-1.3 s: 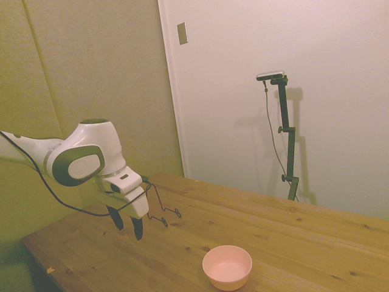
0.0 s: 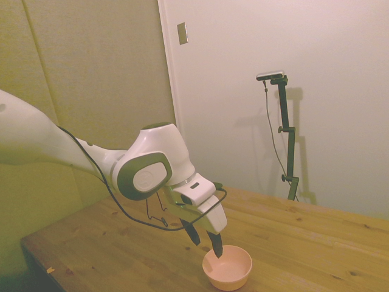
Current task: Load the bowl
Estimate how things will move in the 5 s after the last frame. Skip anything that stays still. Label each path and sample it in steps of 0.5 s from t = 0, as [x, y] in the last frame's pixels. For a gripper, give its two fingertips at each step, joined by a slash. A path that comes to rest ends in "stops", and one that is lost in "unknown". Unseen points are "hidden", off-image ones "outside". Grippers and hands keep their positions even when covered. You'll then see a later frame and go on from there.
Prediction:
pink bowl: [227, 268] [227, 268] [227, 268] [227, 266] [225, 263] [201, 231] [177, 198] [167, 189] [165, 194] [162, 199] [162, 203]
gripper: [218, 252]/[198, 241] [224, 263]/[205, 252] [221, 264]/[205, 255] [215, 263]/[208, 257] [213, 254]/[212, 253] [200, 220]/[200, 220] [177, 183]/[177, 183] [159, 175]/[159, 175] [155, 181]/[155, 181] [152, 185]/[152, 185] [154, 191]/[154, 191]

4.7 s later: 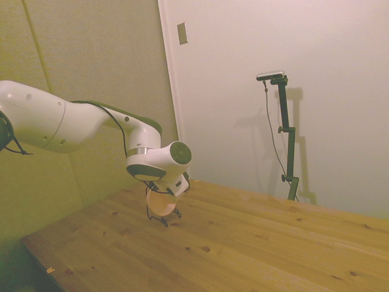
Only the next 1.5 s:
gripper: [153, 187]/[153, 187] [154, 192]/[154, 192] [154, 192]/[151, 190] [158, 187]/[150, 178]

